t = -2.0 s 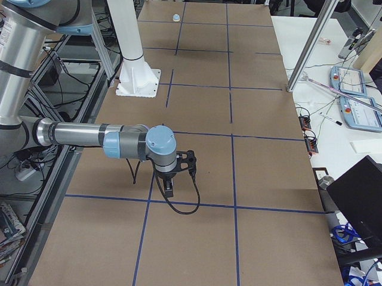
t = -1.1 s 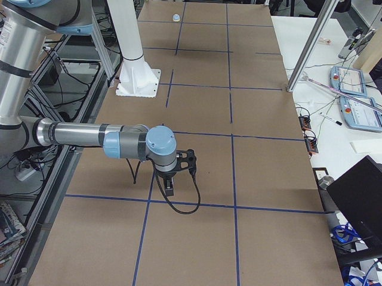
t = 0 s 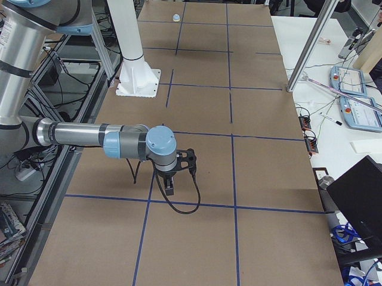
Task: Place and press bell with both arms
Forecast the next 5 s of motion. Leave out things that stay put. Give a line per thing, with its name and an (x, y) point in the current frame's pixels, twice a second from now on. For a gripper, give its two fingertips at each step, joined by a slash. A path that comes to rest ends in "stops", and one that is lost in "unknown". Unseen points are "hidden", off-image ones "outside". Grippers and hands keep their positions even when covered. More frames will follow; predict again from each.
small light-blue bell: (176, 18) (176, 18) (176, 18) (176, 18) (176, 18) (176, 18) (176, 18) (178, 19) (179, 20) (184, 22) (194, 29)
robot's left gripper: outside/(198, 2) (195, 4)/(192, 8) (189, 10)/(187, 15) (183, 14)/(181, 18) (180, 15)/(177, 19) (178, 16)/(175, 20) (177, 17)/(174, 21) (176, 18)/(173, 21) (177, 20)/(174, 22) (183, 24)/(180, 25) (193, 32)/(191, 32)

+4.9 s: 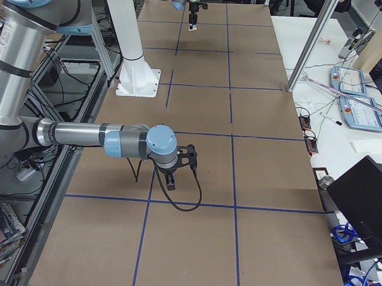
small light-blue bell: (193, 27) (200, 40) (206, 53) (207, 66) (210, 72) (213, 79) (215, 83) stops
robot's left gripper: (192, 31)/(190, 31) (202, 39)/(201, 39) (206, 55)/(205, 57) (206, 70)/(207, 74) (210, 78)/(212, 84) (213, 81)/(215, 87) (212, 82)/(215, 88) (212, 82)/(214, 88) (213, 78)/(216, 86) (208, 63)/(211, 69) (204, 53)/(206, 59)
robot's right gripper: (169, 164)/(172, 185) (170, 164)/(173, 185) (170, 164)/(172, 185) (170, 165)/(172, 186) (171, 164)/(175, 184) (171, 165)/(174, 185) (171, 164)/(174, 184) (171, 162)/(175, 182) (173, 160)/(178, 180) (183, 147)/(187, 165) (196, 119)/(200, 134)

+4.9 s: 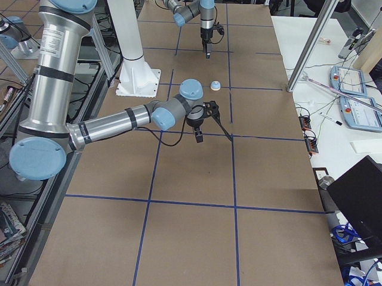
robot's left gripper: (204, 54)/(207, 59) (202, 51)/(205, 56) (198, 45)/(201, 50) (194, 38)/(196, 43) stops
robot's right gripper: (195, 124)/(199, 139) (199, 91)/(201, 104) (208, 75)/(208, 86) (214, 80)/(214, 83) (214, 82)/(214, 82) (214, 83)/(214, 83) (215, 82)/(215, 82) (215, 84)/(215, 84) (216, 80)/(216, 80) (215, 78)/(215, 78) (207, 90)/(207, 92)

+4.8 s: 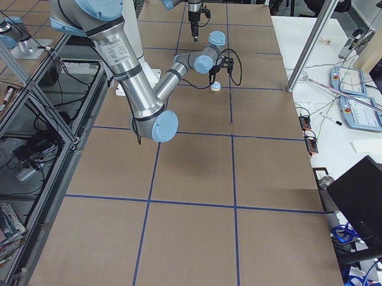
robot's left gripper: (193, 38)/(195, 43) (193, 36)/(193, 41) (195, 22)/(193, 28) (199, 4)/(195, 9) outside outside outside outside outside stops
robot's right gripper: (211, 84)/(211, 84) (205, 99)/(205, 106) (200, 122)/(202, 137) (188, 152)/(191, 170) (177, 165)/(180, 184) (174, 163)/(177, 182) (174, 162)/(177, 182) (174, 164)/(176, 184) stops

